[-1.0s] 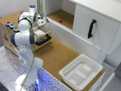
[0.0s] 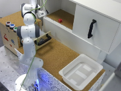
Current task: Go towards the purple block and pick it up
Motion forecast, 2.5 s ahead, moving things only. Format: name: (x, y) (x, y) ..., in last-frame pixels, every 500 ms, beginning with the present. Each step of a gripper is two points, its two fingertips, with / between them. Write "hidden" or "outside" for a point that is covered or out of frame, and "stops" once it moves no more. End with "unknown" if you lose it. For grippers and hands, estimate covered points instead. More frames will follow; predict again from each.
gripper: (37, 16)/(32, 19) (38, 17)/(33, 18) (37, 18)/(32, 19) (35, 18)/(32, 19) (35, 18)/(33, 18) (39, 22)/(36, 22)

